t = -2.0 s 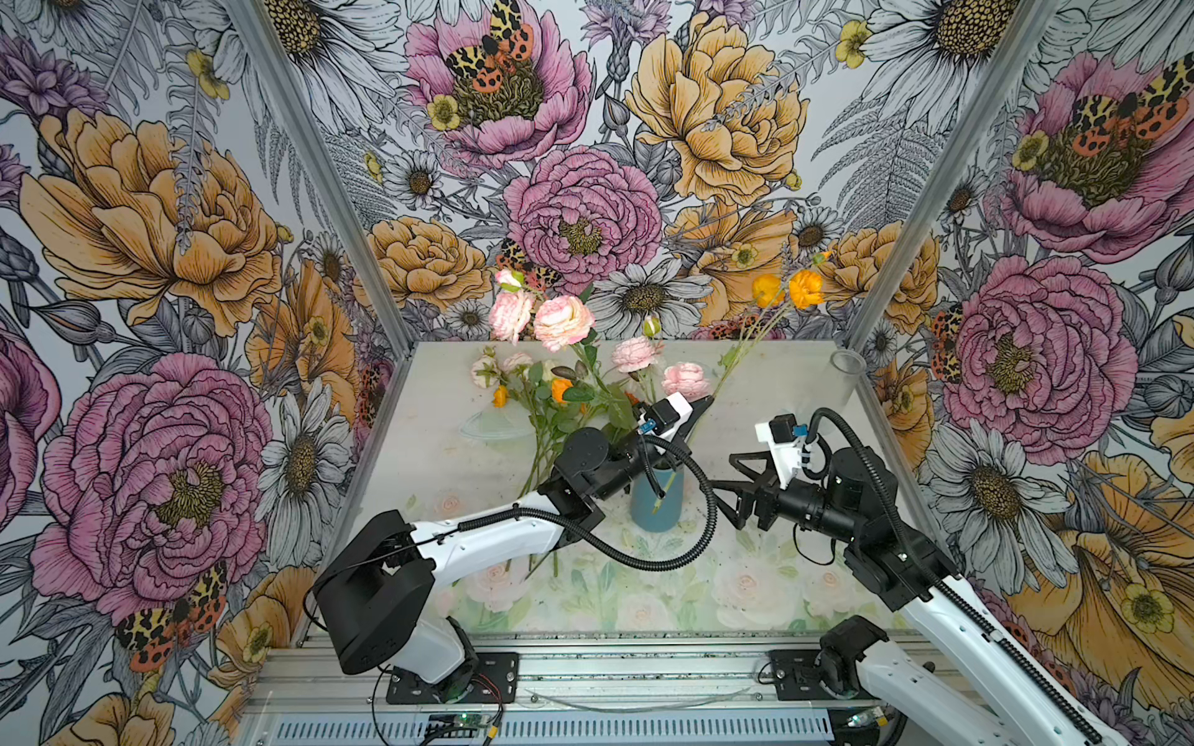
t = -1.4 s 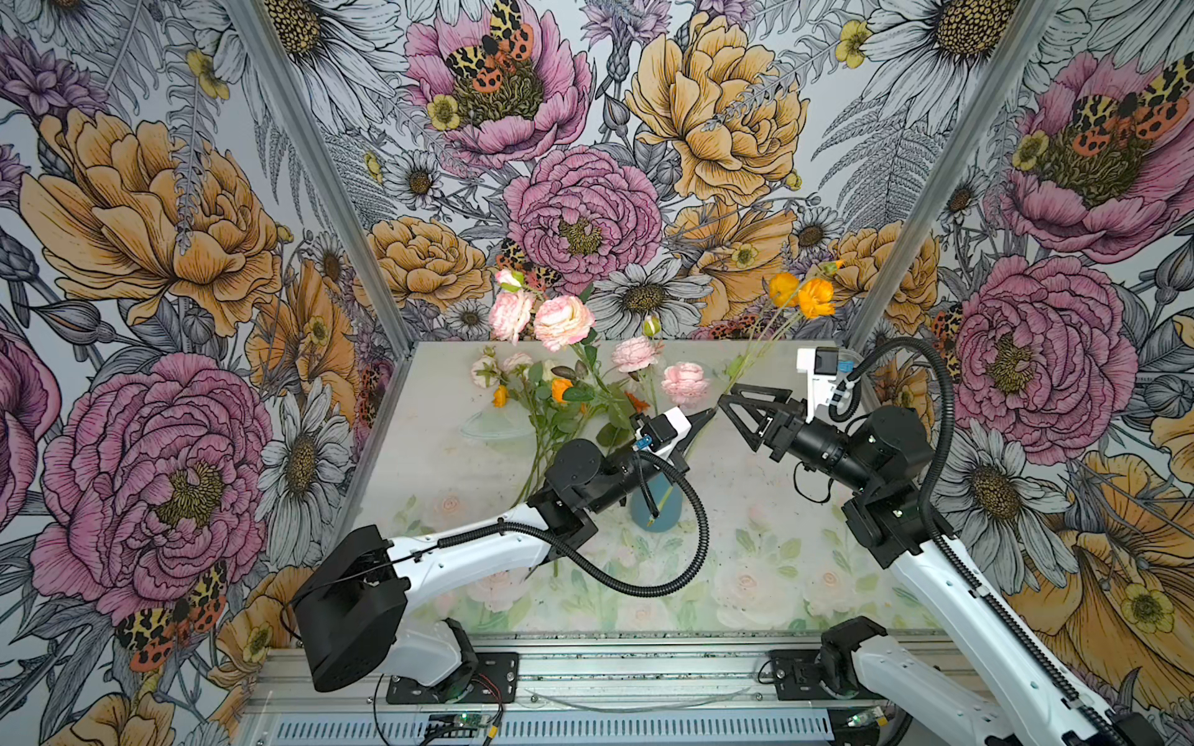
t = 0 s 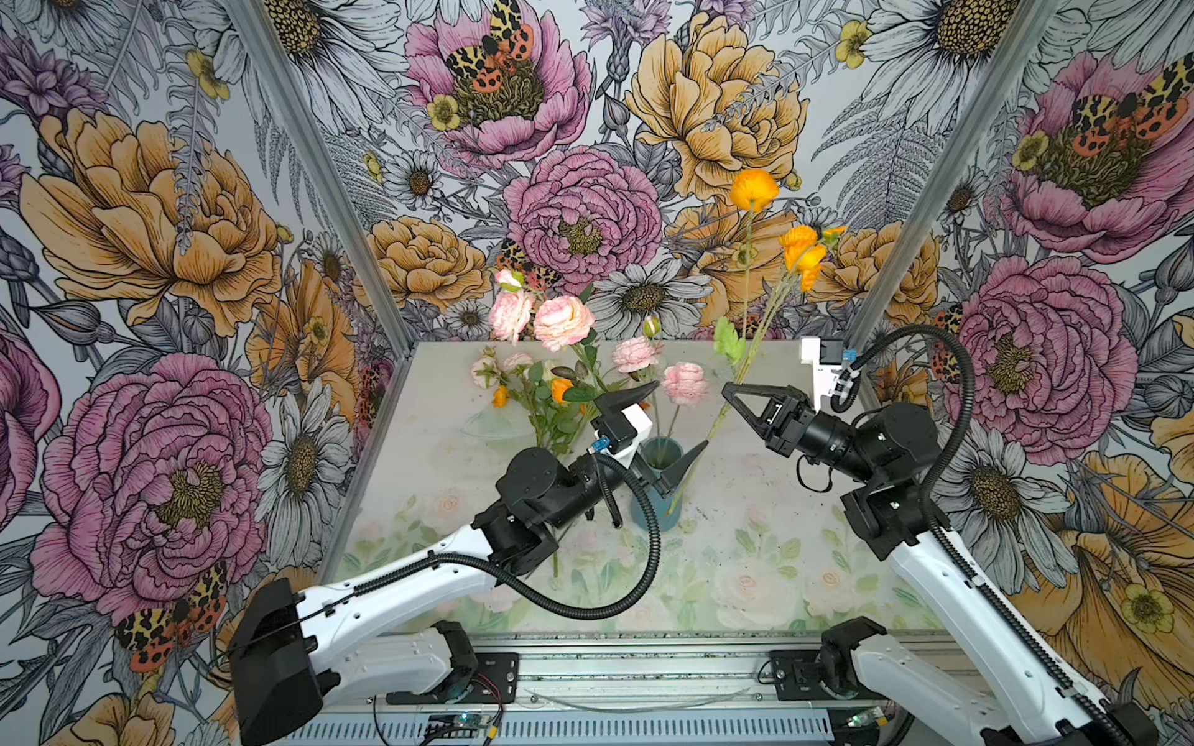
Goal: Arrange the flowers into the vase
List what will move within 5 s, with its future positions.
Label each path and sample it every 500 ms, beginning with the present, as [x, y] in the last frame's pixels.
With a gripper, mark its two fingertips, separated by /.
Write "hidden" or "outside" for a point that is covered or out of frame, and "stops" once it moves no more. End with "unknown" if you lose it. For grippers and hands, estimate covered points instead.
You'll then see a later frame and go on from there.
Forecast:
orange poppy stem: [757, 298] [833, 269] [783, 292] [746, 330] [731, 354] [731, 382] stops
white poppy stem: [575, 448] [575, 448] [575, 448] [575, 448] [575, 448] [575, 448] [575, 448] [575, 448] [560, 436] [485, 377] [395, 308]
robot's left gripper: [660, 385]/[706, 442] [624, 436]/[667, 477] [570, 456]/[618, 479] [523, 481]/[573, 477] [551, 495]/[578, 497] [565, 460]/[582, 462] [564, 452]/[579, 455] [566, 451]/[572, 452] [565, 446]/[566, 446] [516, 422]/[518, 422] [424, 409]/[425, 407]
robot's right gripper: [725, 388]/[725, 387] [760, 367]/[762, 366] [725, 372]/[727, 371] [702, 415]/[703, 414] [686, 430]/[693, 420] [690, 455]/[717, 421] [705, 489]/[733, 456] [703, 513]/[727, 484] [701, 513]/[725, 485] [700, 512]/[724, 485] [697, 502]/[719, 474]

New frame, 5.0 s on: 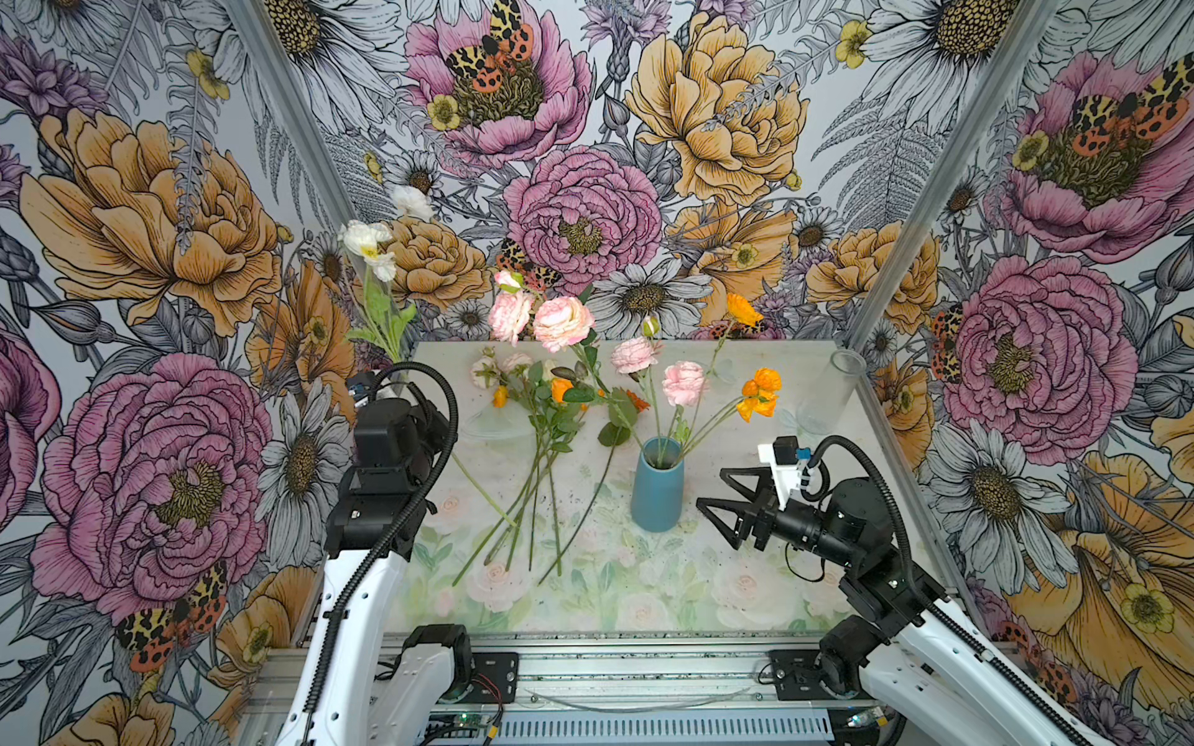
white poppy stem: [395, 308] [335, 200] [649, 196] [743, 270] [743, 328] [728, 364] [731, 400] [734, 444] [737, 489] stops
robot's left gripper: [424, 409]/[425, 407] [414, 336]/[416, 336] [622, 346]/[624, 347] [663, 362]/[665, 364] [669, 398]/[670, 400] [669, 429]/[670, 431] [669, 442]/[677, 451] [647, 434]/[678, 467] [600, 450]/[636, 487] [542, 467]/[565, 468] [589, 463]/[611, 466]
robot's right gripper: [697, 502]/[719, 474] [697, 500]/[719, 473] [701, 501]/[721, 472] [704, 506]/[723, 477] [701, 507]/[720, 478] [699, 509]/[718, 481] [698, 511]/[718, 483] [698, 510]/[718, 483] [717, 487]/[742, 469] [715, 494]/[739, 480] [713, 500]/[736, 487]

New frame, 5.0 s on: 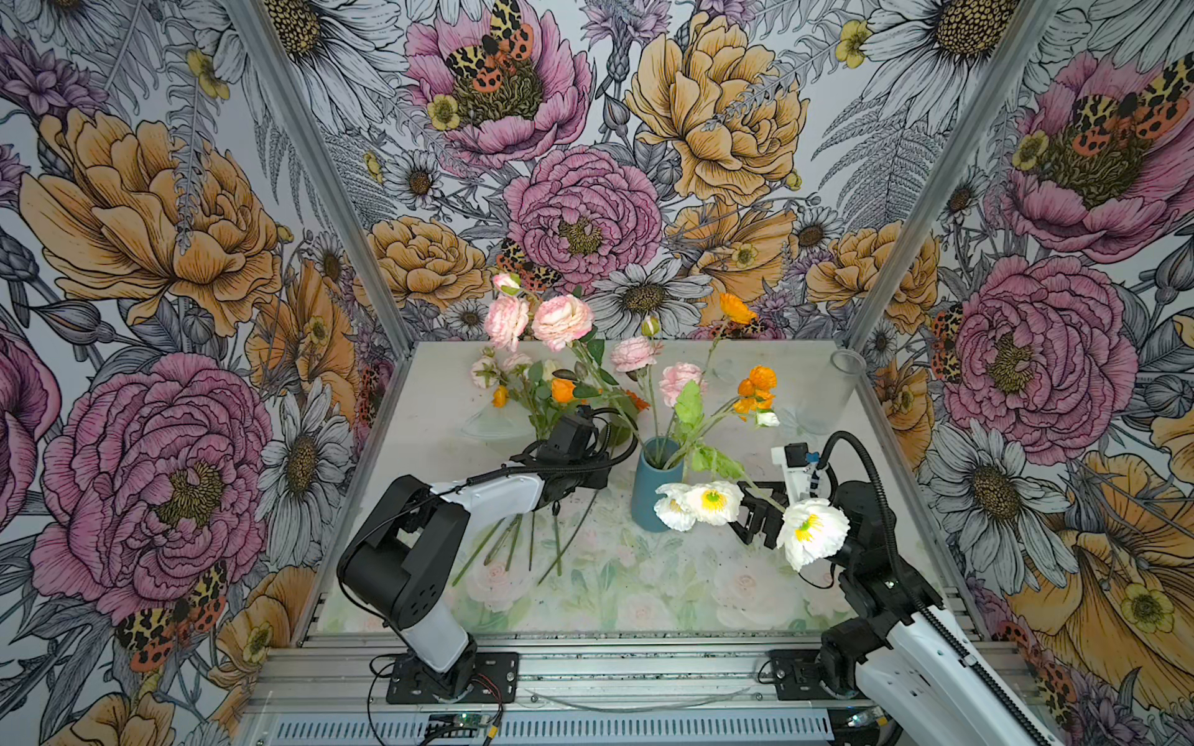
white poppy stem: [735, 487] [718, 539] [715, 555] [716, 558] [716, 558] [716, 558] [716, 558] [716, 558] [716, 558] [730, 555] [732, 554]
orange sunflower: [604, 453] [604, 453] [599, 454] [563, 434] [517, 382] [470, 330] [557, 322] [606, 325] [622, 339] [643, 357] [629, 392]
large pink rose spray: [562, 349] [585, 329] stops
robot's left gripper: [589, 463]/[611, 466] [598, 461]/[616, 463] [607, 459]/[608, 459] [560, 434]/[561, 434] [482, 426]/[483, 426] [492, 389]/[494, 390] [608, 372]/[610, 374] [656, 365]/[658, 367] [658, 384]/[660, 385] [664, 401]/[666, 402] [639, 410]/[669, 429]

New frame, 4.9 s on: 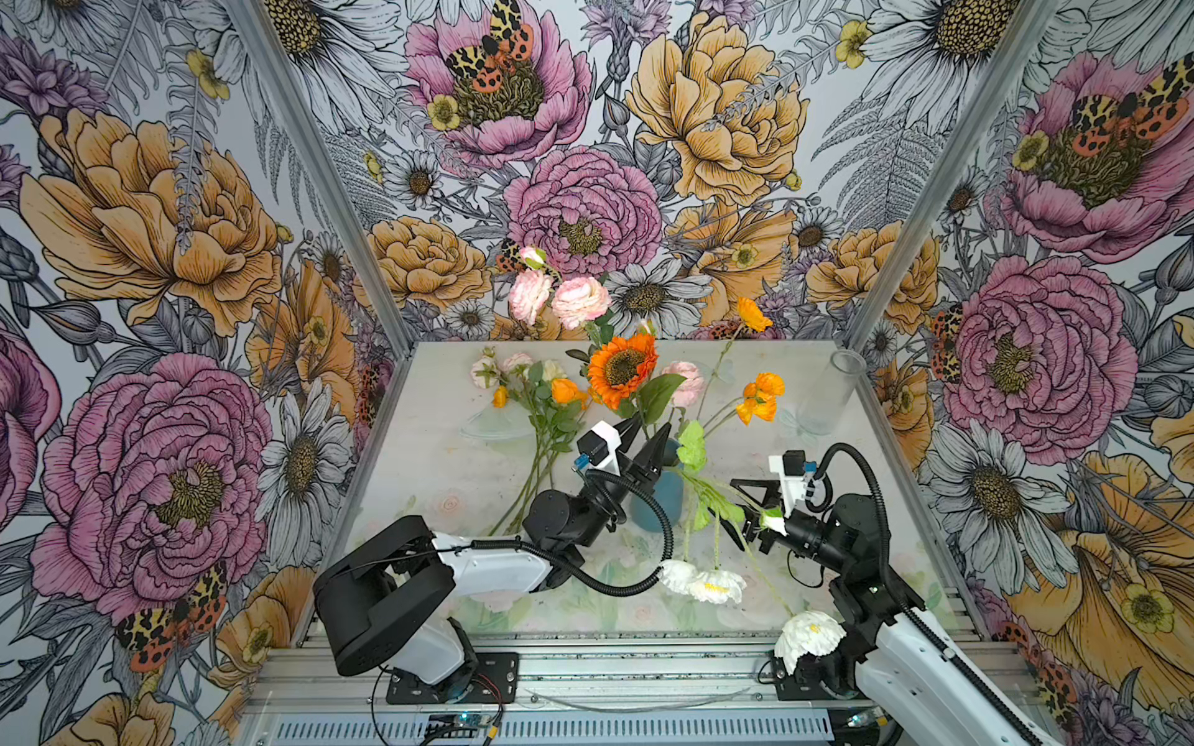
orange poppy stem: [733, 382] [733, 382] [733, 382] [732, 382] [724, 373] [724, 373] [726, 367] [735, 338] [744, 280] [755, 270] [763, 275]
white poppy stem: [733, 554] [729, 556] [726, 556] [725, 556] [722, 556] [721, 556] [713, 539] [689, 453] [680, 374] [683, 342] [686, 328]
orange sunflower: [631, 388] [621, 407] [618, 417] [617, 418] [615, 418] [614, 419] [616, 406] [628, 344] [635, 275] [650, 274] [663, 288]
blue vase: [657, 487] [657, 487] [657, 487] [657, 487] [657, 486] [657, 485] [658, 479] [665, 450] [660, 383] [671, 366] [682, 365]
large pink rose spray: [582, 328] [582, 328] [582, 328] [582, 328] [581, 328] [578, 329] [578, 322] [594, 281] [616, 204] [636, 190] [651, 194]
small pink ranunculus stem: [660, 380] [659, 382] [659, 382] [658, 382] [656, 380] [655, 380] [657, 373] [669, 337] [679, 273] [693, 260] [705, 261]
robot's left gripper: [647, 410]/[669, 425] [602, 404]/[649, 430] [564, 448]/[607, 470] [564, 474]/[606, 491] [558, 479]/[600, 497] [556, 482]/[599, 501] [552, 467]/[597, 488] [546, 432]/[594, 452] [566, 395]/[609, 419] [574, 391]/[612, 415] [576, 390]/[612, 414]
robot's right gripper: [709, 504]/[730, 483] [689, 501]/[719, 471] [675, 494]/[708, 459] [653, 477]/[686, 440] [637, 474]/[667, 438] [634, 469]/[658, 439] [634, 468]/[659, 438] [641, 428]/[668, 406] [645, 345]/[674, 329] [667, 327]/[695, 316] [670, 325]/[698, 314]

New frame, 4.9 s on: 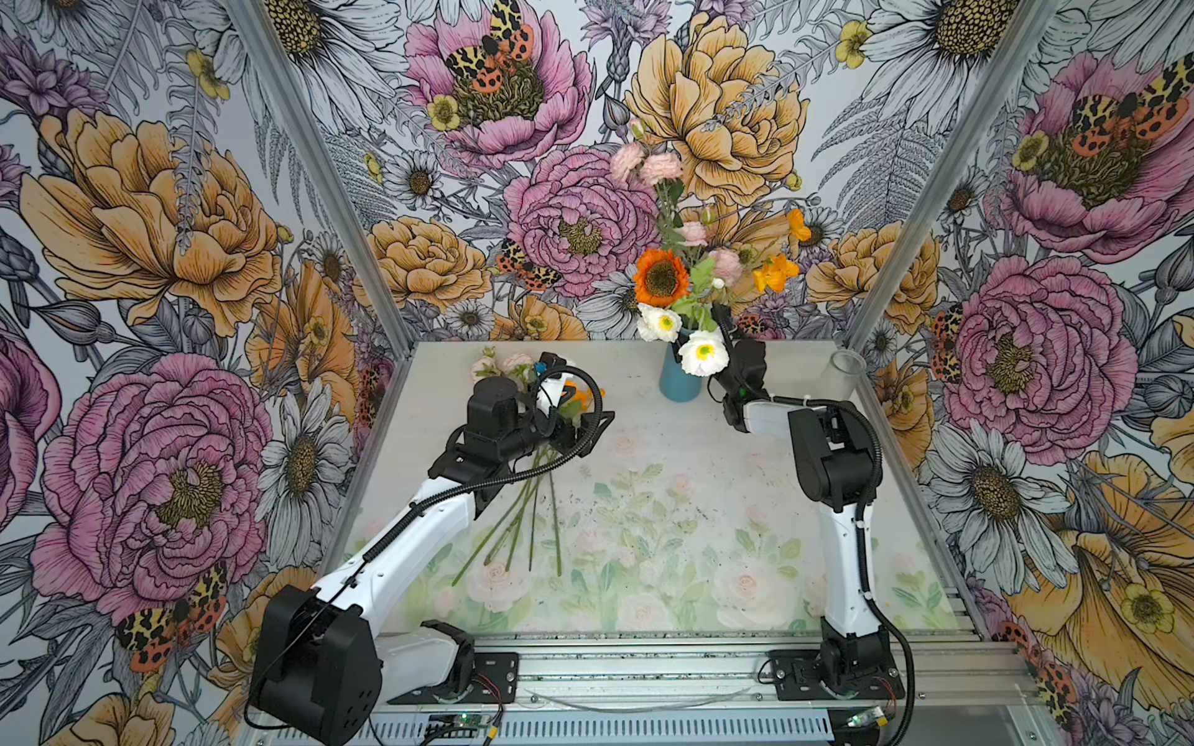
robot's left gripper: [576, 390]/[612, 415] [573, 390]/[610, 413] [572, 388]/[608, 411] [571, 388]/[607, 410] [569, 387]/[606, 409] [557, 381]/[594, 403] [586, 396]/[620, 426] [604, 405]/[636, 442] [598, 402]/[630, 438] [590, 400]/[622, 432] [589, 400]/[621, 431]
robot's right gripper: [670, 324]/[699, 314] [668, 325]/[697, 313] [664, 321]/[700, 308] [666, 336]/[703, 322] [674, 350]/[711, 336] [699, 377]/[740, 364] [801, 396]/[855, 408] [820, 400]/[873, 415] [810, 378]/[860, 387] [820, 365]/[865, 374] [818, 367]/[852, 372]

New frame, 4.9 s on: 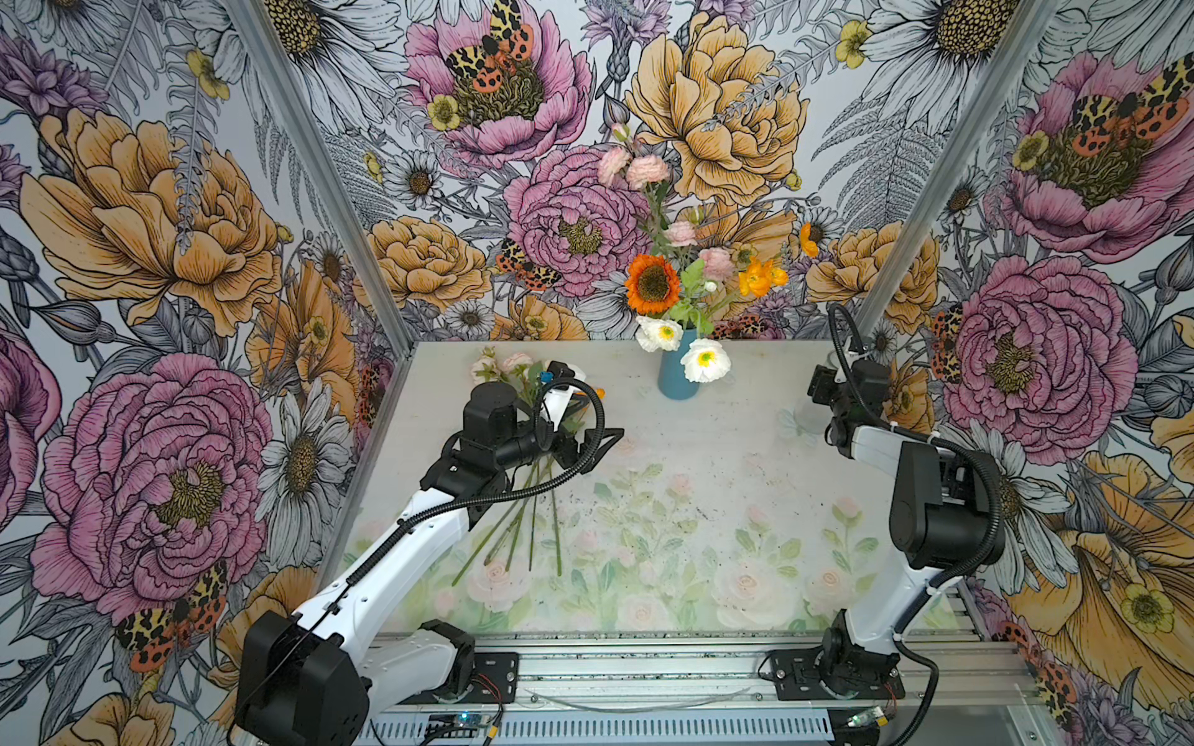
clear glass vase: [828, 392] [806, 393] [762, 420] [703, 481] [657, 512] [636, 513] stops
robot's left gripper: [589, 400]/[621, 432] [588, 399]/[620, 431] [581, 405]/[619, 433] [542, 462]/[588, 466] [510, 498]/[558, 486] [508, 493]/[551, 482] [510, 487]/[555, 478] [536, 471]/[558, 467] [551, 455]/[564, 452] [546, 453]/[557, 451] [541, 458]/[550, 455]
robot's right gripper: [819, 366]/[853, 372] [801, 374]/[834, 377] [736, 398]/[768, 391] [686, 477]/[710, 455] [638, 515]/[659, 486] [613, 508]/[635, 478] [609, 499]/[642, 458] [644, 510]/[678, 466] [661, 550]/[689, 505] [656, 561]/[682, 515] [646, 564]/[670, 519]

